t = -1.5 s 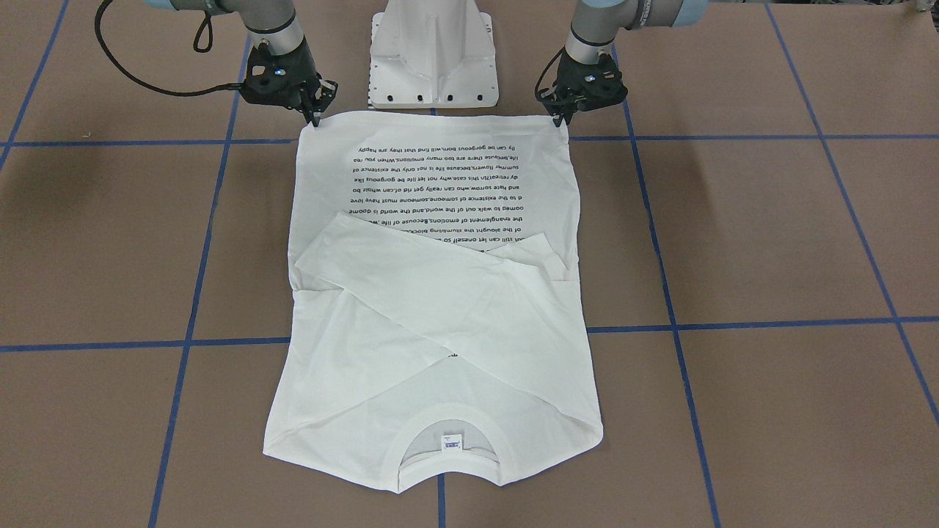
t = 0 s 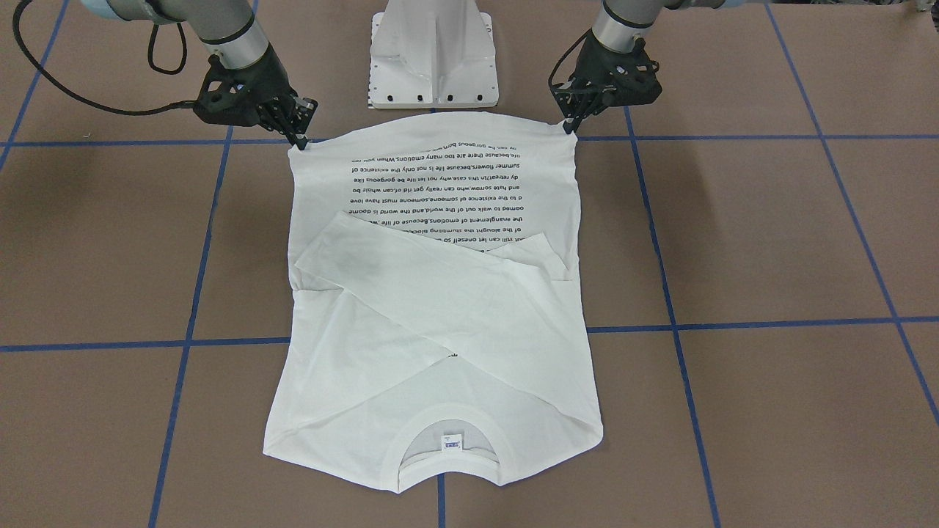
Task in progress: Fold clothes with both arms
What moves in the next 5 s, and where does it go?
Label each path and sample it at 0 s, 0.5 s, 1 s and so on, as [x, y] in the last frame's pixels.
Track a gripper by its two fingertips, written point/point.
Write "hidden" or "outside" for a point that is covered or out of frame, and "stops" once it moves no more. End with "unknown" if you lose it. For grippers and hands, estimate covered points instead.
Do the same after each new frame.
white T-shirt: [436, 304] [436, 321] [436, 338] [436, 353] [436, 356] [436, 359] stops
robot's left gripper: [567, 133]/[566, 133] [576, 162]/[575, 163] [585, 214]/[584, 215] [600, 266]/[599, 266] [604, 307]/[603, 307] [605, 316]/[604, 316] [618, 340]/[617, 340] [615, 356]/[614, 356] [612, 360]/[611, 361] [611, 380]/[610, 380] [620, 395]/[620, 395]
robot's right gripper: [303, 148]/[301, 148] [288, 185]/[286, 184] [284, 224]/[282, 223] [272, 277]/[269, 276] [253, 328]/[250, 327] [263, 345]/[261, 344] [260, 358]/[257, 357] [260, 361]/[257, 360] [269, 375]/[266, 374] [269, 392]/[267, 391] [269, 400]/[267, 399]

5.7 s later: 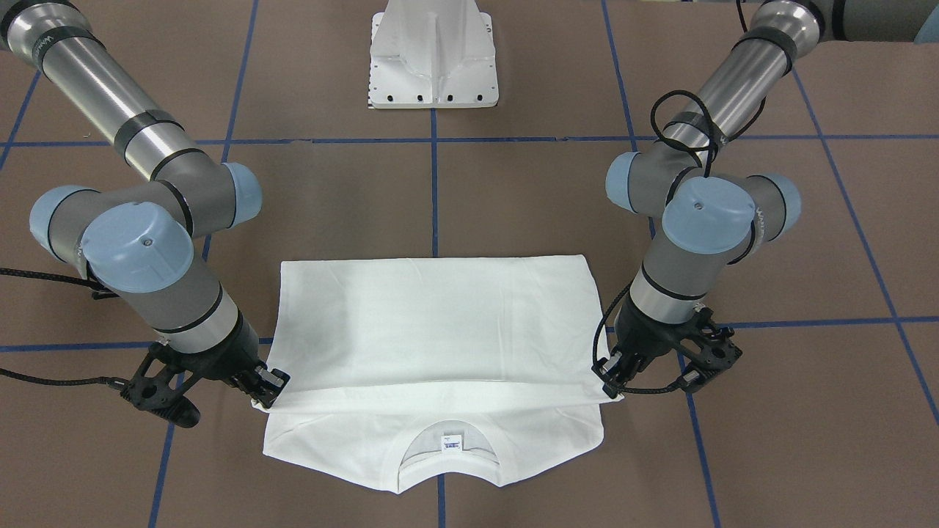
white T-shirt: [436, 367] [436, 367] [436, 367] [436, 367] [436, 367] [436, 367] [428, 359] [383, 311] [337, 264] [326, 230] [316, 198]
robot's left gripper: [611, 393]/[610, 393] [617, 393]/[606, 399] [638, 381]/[597, 407] [641, 376]/[600, 401] [641, 375]/[600, 400] [642, 375]/[600, 400] [643, 376]/[601, 401] [645, 371]/[603, 396] [654, 361]/[613, 384] [653, 352]/[613, 374] [623, 332]/[580, 349]
robot's right gripper: [270, 402]/[267, 401] [277, 407]/[257, 399] [297, 391]/[246, 375] [297, 299]/[248, 290] [312, 274]/[264, 265] [311, 275]/[274, 268] [297, 271]/[295, 270] [271, 228]/[270, 228] [250, 126]/[250, 126] [274, 51]/[274, 51] [300, 37]/[284, 41]

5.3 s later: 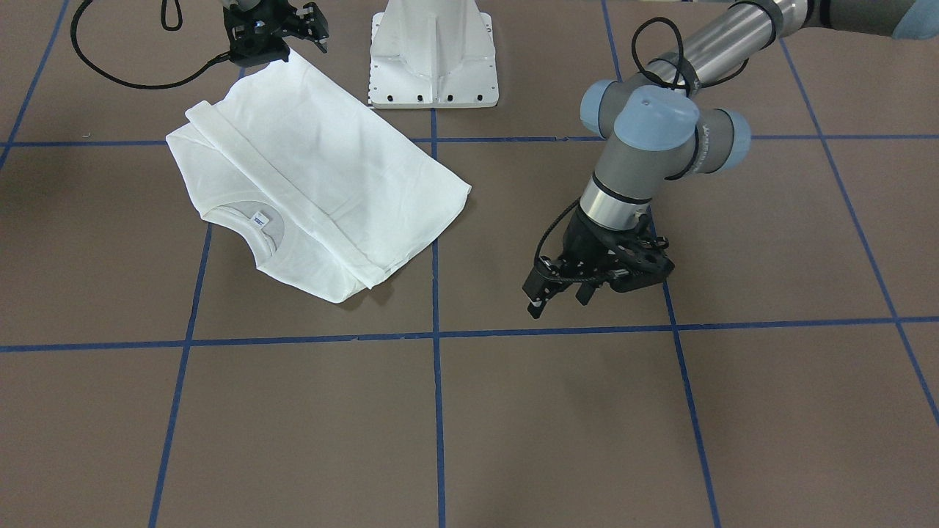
white T-shirt: [311, 180] [311, 180] [311, 180] [311, 180] [311, 180] [311, 180] [349, 215] [386, 250] [415, 282] [416, 304] [419, 316]
robot's left gripper: [577, 302]/[533, 313] [498, 217]/[455, 226] [468, 179]/[431, 188] [466, 177]/[434, 186] [467, 186]/[440, 194] [459, 192]/[449, 195] [466, 203]/[464, 203] [521, 267]/[520, 268] [554, 363]/[552, 363] [514, 418]/[512, 418] [534, 437]/[526, 439]
robot's right gripper: [325, 52]/[291, 60] [319, 83]/[272, 95] [309, 96]/[261, 107] [308, 97]/[260, 109] [308, 99]/[260, 110] [307, 102]/[259, 113] [305, 106]/[257, 117] [305, 114]/[257, 124] [308, 126]/[259, 135] [307, 131]/[258, 139] [308, 136]/[259, 144]

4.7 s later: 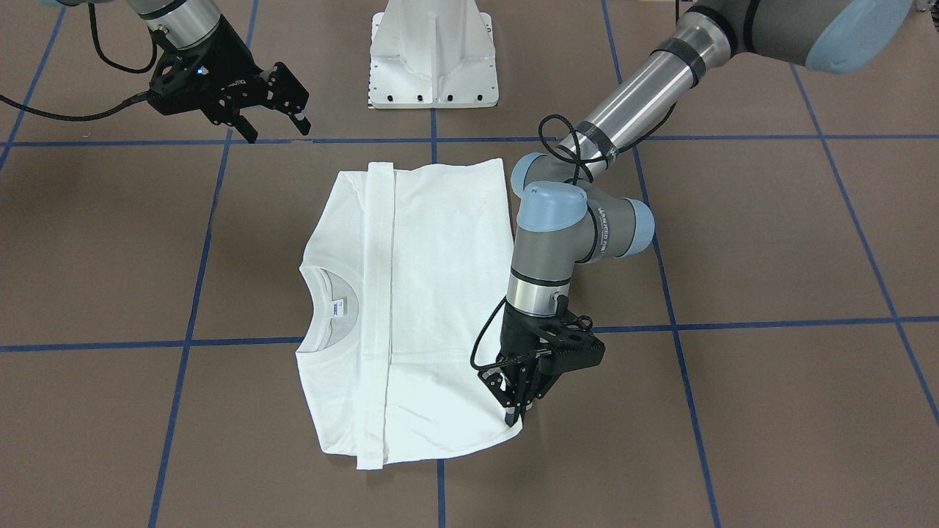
robot's left gripper: [515, 425]/[513, 426] [555, 439]/[524, 447] [595, 412]/[544, 422] [641, 345]/[591, 347] [660, 278]/[614, 274] [659, 274]/[613, 270] [658, 277]/[613, 273] [658, 280]/[613, 276] stops
robot's right gripper: [307, 133]/[258, 141] [313, 142]/[263, 150] [328, 164]/[278, 170] [377, 174]/[323, 178] [399, 180]/[350, 190] [417, 183]/[371, 193] [410, 182]/[365, 191] [403, 184]/[358, 193] [398, 185]/[354, 194] [399, 184]/[354, 193] [386, 189]/[340, 197]

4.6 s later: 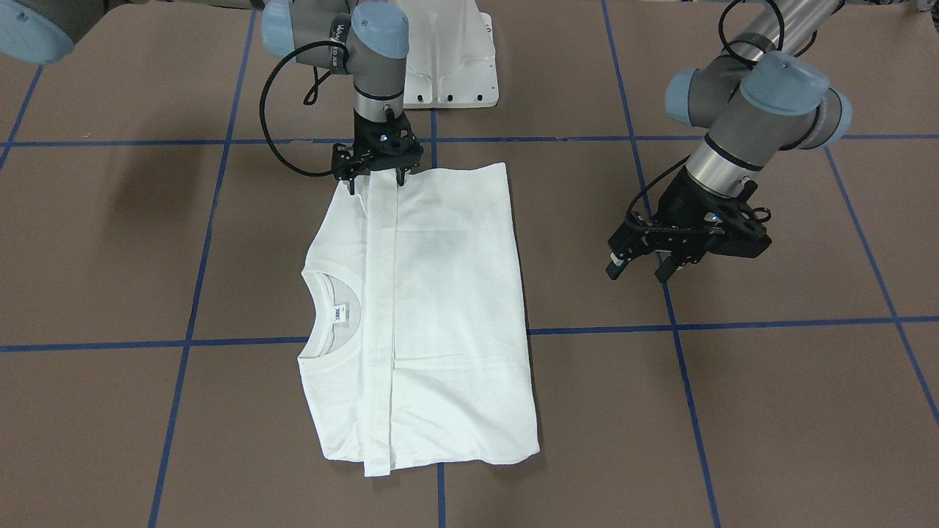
robot's left gripper: [657, 280]/[611, 277] [648, 278]/[603, 275] [632, 278]/[587, 274] [626, 281]/[581, 277] stops
robot's right gripper: [398, 185]/[353, 193] [385, 189]/[338, 196] [362, 185]/[314, 192] [360, 185]/[312, 191] [373, 182]/[326, 190] [379, 183]/[332, 192] [386, 186]/[340, 195] [387, 186]/[341, 195] [396, 185]/[351, 195] stops

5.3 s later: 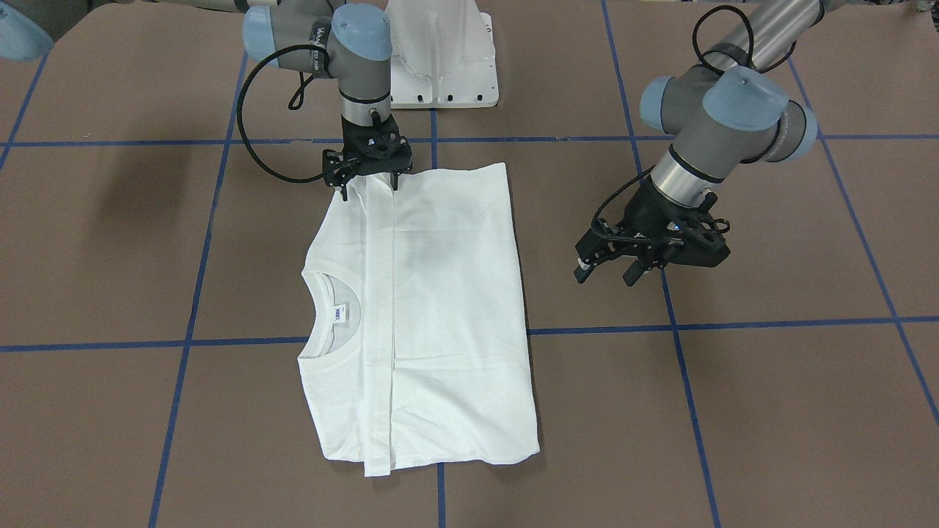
robot's left gripper: [624, 284]/[579, 280] [622, 284]/[577, 280] [620, 283]/[575, 280] [603, 277]/[558, 273] [591, 273]/[547, 269] stops
robot's right gripper: [392, 190]/[346, 199] [389, 191]/[344, 201] [379, 197]/[333, 207] [341, 197]/[292, 206] [319, 192]/[269, 200] [354, 208]/[303, 218] [391, 231]/[341, 241] [386, 239]/[337, 248] [383, 238]/[335, 247] [374, 235]/[326, 244] [320, 233]/[269, 241]

